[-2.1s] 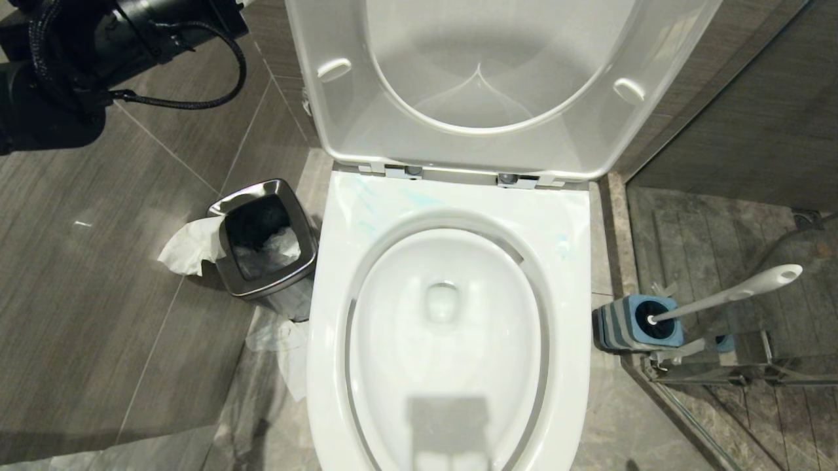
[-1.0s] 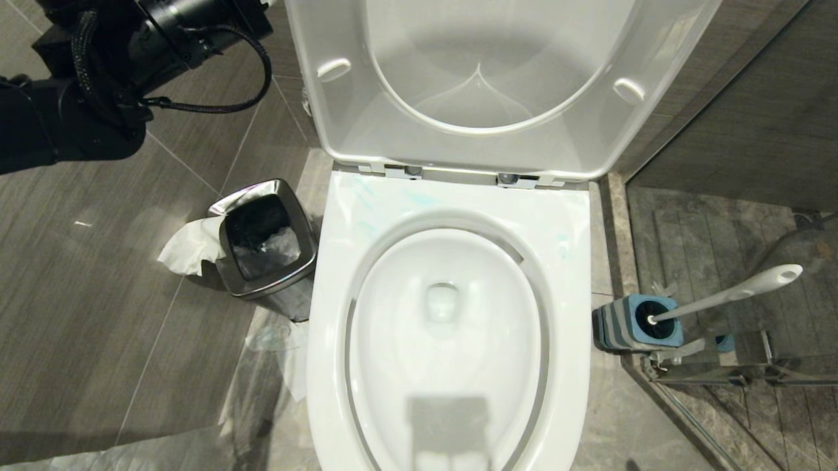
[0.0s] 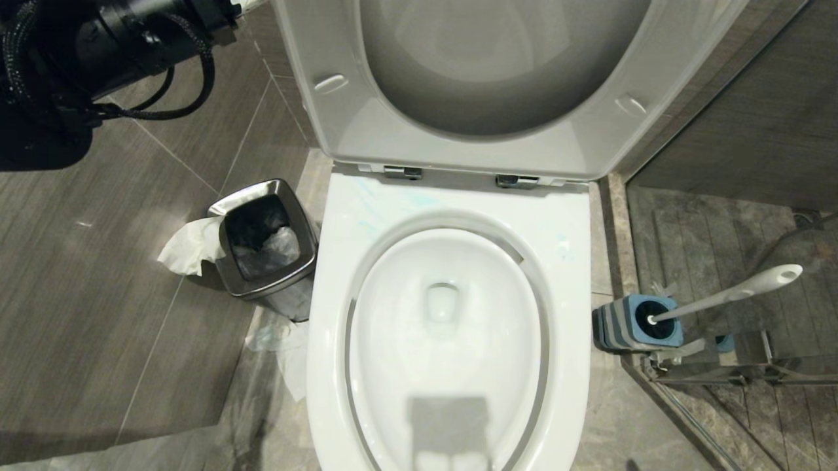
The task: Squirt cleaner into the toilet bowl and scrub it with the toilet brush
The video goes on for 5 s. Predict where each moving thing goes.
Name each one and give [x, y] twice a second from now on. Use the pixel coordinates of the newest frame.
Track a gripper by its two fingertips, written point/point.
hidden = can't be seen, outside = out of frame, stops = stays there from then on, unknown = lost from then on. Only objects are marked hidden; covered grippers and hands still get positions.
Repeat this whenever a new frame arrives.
white toilet lid: [496, 42] [504, 48] [517, 55] [509, 66] [501, 77] [492, 92] [478, 128] [470, 159] [470, 171] [469, 182] [469, 193]
white toilet seat: [494, 56] [500, 62] [513, 73] [503, 129] [494, 185] [483, 235] [470, 255] [463, 269] [462, 281] [462, 292] [461, 302]
robot's left gripper: outside [308, 1]/outside [289, 12]/[289, 11] outside outside outside outside outside outside stops

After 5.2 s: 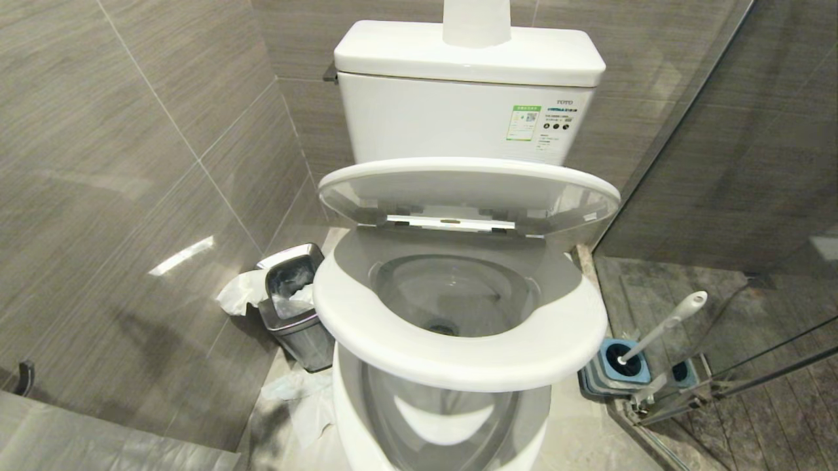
white toilet lid: [469, 198] [468, 208] [467, 221] [467, 235] [466, 249] [465, 280] [462, 311] [456, 334] [453, 343] [451, 349] [449, 352]
white toilet seat: [461, 306] [459, 314] [458, 320] [458, 324] [457, 329] [456, 332] [455, 337] [454, 343] [452, 349] [450, 352] [449, 355]
robot's left gripper: outside outside [285, 100]/[286, 102] [358, 152]/[359, 154] [392, 203]/[393, 205] [406, 267]/[406, 269] [419, 330]/[419, 333] [441, 371]/[441, 373] [450, 399]/[450, 401] [477, 412]/[477, 414] [497, 441]/[497, 444]

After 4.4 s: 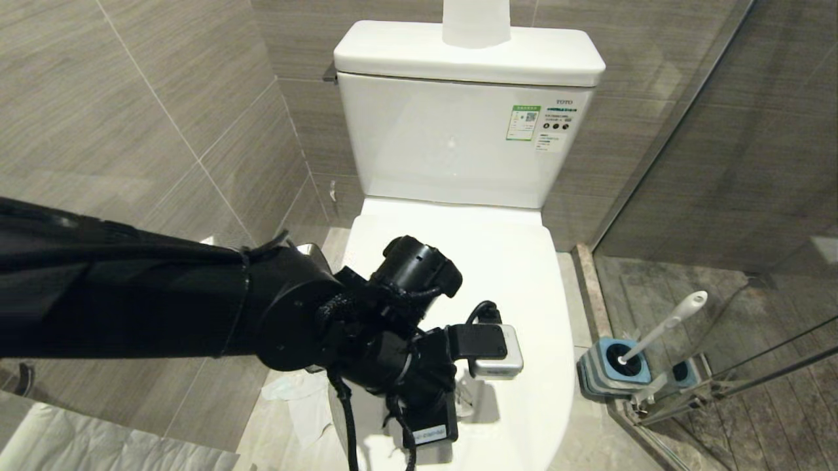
robot's left gripper: [472, 408]/[472, 410] [495, 437]/[495, 439] [498, 453]/[498, 455] [541, 375]/[541, 377] [514, 220]/[516, 221] [347, 142]/[349, 142] [194, 19]/[196, 20] outside outside stops

